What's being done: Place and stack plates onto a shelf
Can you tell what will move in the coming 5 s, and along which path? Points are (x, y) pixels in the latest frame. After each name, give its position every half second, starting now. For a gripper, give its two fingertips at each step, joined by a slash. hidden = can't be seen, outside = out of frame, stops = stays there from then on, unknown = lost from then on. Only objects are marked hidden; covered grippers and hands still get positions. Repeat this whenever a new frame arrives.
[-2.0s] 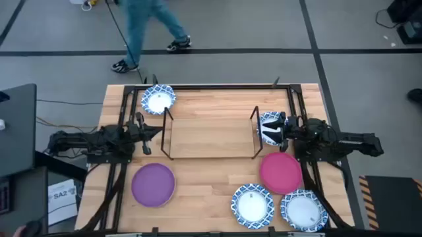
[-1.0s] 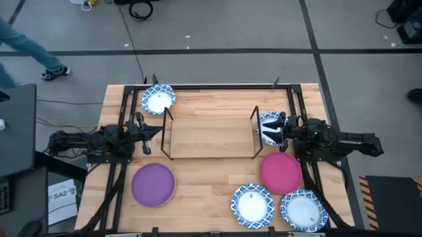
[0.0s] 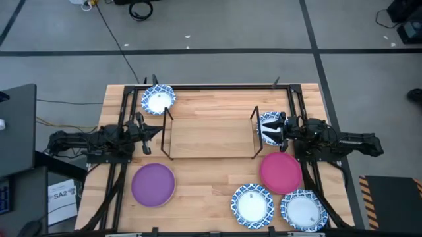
robot's right gripper: (262, 131)/(262, 125) (262, 131)/(262, 125) (264, 129)/(264, 122) (271, 115)/(272, 109) (273, 104)/(277, 99) (271, 96)/(277, 91) (271, 91)/(277, 86) (271, 96)/(277, 92) (271, 106)/(275, 101) (271, 110)/(273, 105) (270, 115)/(272, 110)

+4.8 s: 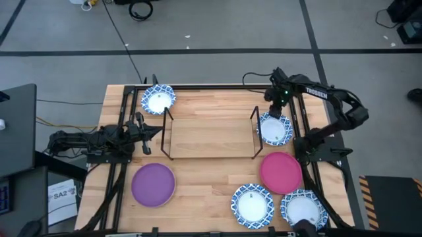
small blue-patterned paper plate: (274, 128) (274, 128) (272, 128) (274, 126) (274, 113) (266, 92) (256, 81) (241, 88) (233, 106) (232, 124) (236, 134)
robot's right gripper: (270, 113)/(272, 108) (270, 117)/(271, 112) (270, 115)/(271, 114) (273, 114)/(273, 114) (275, 100)/(275, 99) (270, 78)/(270, 77) (262, 62)/(262, 62) (245, 71)/(245, 71) (233, 89)/(233, 89) (232, 108)/(232, 107) (233, 119)/(233, 119)

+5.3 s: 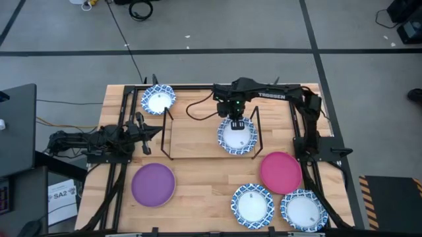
robot's left gripper: (163, 128)/(163, 128) (163, 128)/(163, 128) (163, 128)/(163, 128) (163, 128)/(163, 128) (163, 128)/(163, 128) (161, 125)/(161, 125) (149, 117)/(149, 119) (145, 129)/(145, 132) (145, 152)/(146, 155) (145, 156)/(146, 159) (139, 164)/(140, 167)
robot's right gripper: (233, 120)/(233, 120) (234, 119)/(234, 118) (234, 119)/(234, 118) (234, 121)/(234, 116) (233, 121)/(233, 115) (232, 122)/(232, 116) (232, 124)/(231, 117) (228, 129)/(227, 120) (228, 145)/(225, 136) stops

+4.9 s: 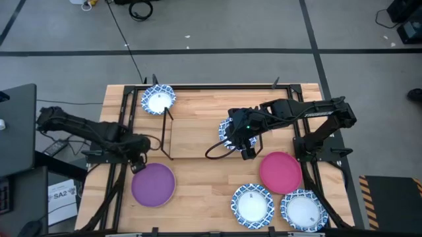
purple plate: (153, 185) (153, 185) (153, 185) (153, 185) (152, 185) (151, 186) (150, 194) (152, 199) (162, 205) (174, 187) (188, 163)
robot's left gripper: (140, 163)/(141, 166) (138, 167)/(139, 170) (140, 165)/(142, 168) (140, 166)/(142, 169) (139, 167)/(141, 170) (140, 169)/(140, 169) (142, 173)/(142, 174) (147, 177)/(147, 178) (156, 180)/(156, 180) (168, 163)/(168, 163) (182, 139)/(182, 139)
robot's right gripper: (228, 146)/(225, 137) (229, 151)/(226, 142) (229, 155)/(225, 146) (228, 159)/(224, 151) (227, 159)/(223, 151) (227, 159)/(223, 151) (227, 159)/(223, 151) (227, 159)/(223, 151) (227, 159)/(223, 151) (229, 159)/(225, 150) (239, 154)/(235, 145)

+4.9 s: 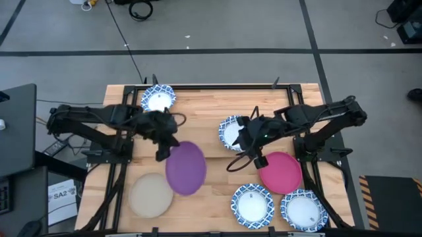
purple plate: (186, 168) (197, 144) (199, 134) (197, 134) (196, 134) (194, 134) (195, 134) (196, 134) stops
robot's left gripper: (179, 144)/(179, 144) (190, 122)/(190, 123) (191, 115)/(191, 115) (188, 118)/(188, 118) (187, 116)/(187, 116) (187, 116)/(187, 117) (187, 115)/(187, 116) (188, 113)/(189, 116) (190, 117)/(191, 121) (195, 134)/(196, 138) (196, 142)/(196, 147)

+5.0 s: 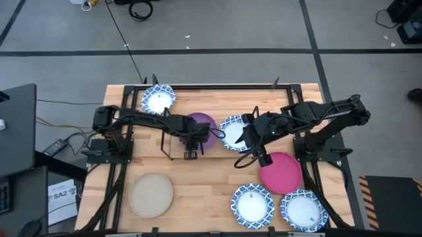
robot's left gripper: (196, 142)/(196, 147) (195, 145)/(195, 149) (196, 146)/(196, 150) (188, 151)/(188, 155) (187, 156)/(187, 160) stops
robot's right gripper: (240, 154)/(236, 145) (240, 154)/(236, 145) (242, 158)/(238, 149) (241, 176)/(237, 167) (243, 192)/(240, 184) (249, 191)/(248, 184) (252, 188)/(253, 181) (255, 186)/(256, 179) (253, 187)/(254, 180) (253, 193)/(254, 186) (253, 192)/(254, 188)

